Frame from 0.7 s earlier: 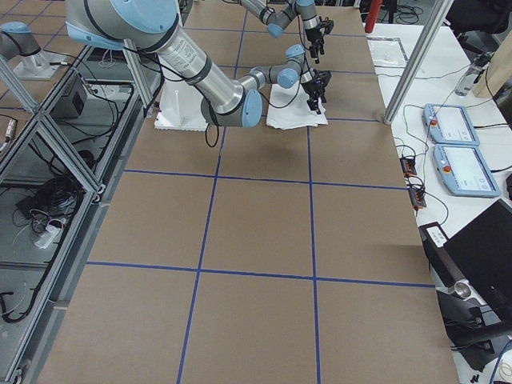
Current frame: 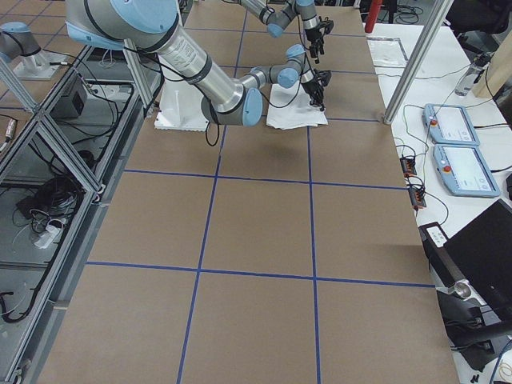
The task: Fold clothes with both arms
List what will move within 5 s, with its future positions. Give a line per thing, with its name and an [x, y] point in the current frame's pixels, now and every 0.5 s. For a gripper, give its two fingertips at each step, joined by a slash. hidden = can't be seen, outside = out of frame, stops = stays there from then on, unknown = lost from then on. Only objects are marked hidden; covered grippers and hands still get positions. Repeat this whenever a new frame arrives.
robot's left gripper: [322, 56]/[318, 64] [322, 56]/[318, 64] [322, 56]/[318, 64] [321, 55]/[316, 63] [321, 55]/[316, 63] [321, 55]/[316, 64] [321, 55]/[316, 64] [321, 55]/[316, 64] [321, 55]/[316, 63] [318, 49]/[313, 57] [319, 14]/[312, 23]
robot's right gripper: [323, 110]/[323, 111] [325, 112]/[325, 112] [326, 118]/[325, 118] [329, 109]/[326, 114] [317, 93]/[314, 103] [303, 97]/[299, 107] [315, 108]/[310, 117] [333, 122]/[329, 132] [336, 114]/[333, 124] [332, 109]/[331, 121] [325, 131]/[330, 146]

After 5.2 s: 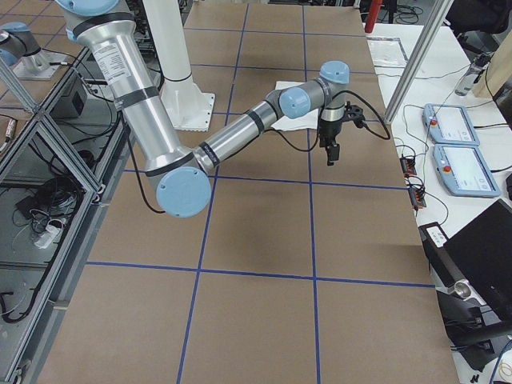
robot's left gripper: outside/[312, 8] outside outside outside outside stops
robot's right gripper: [323, 147]/[330, 164] [298, 212]/[304, 236] [271, 246]/[273, 275] [268, 247]/[267, 275] stops

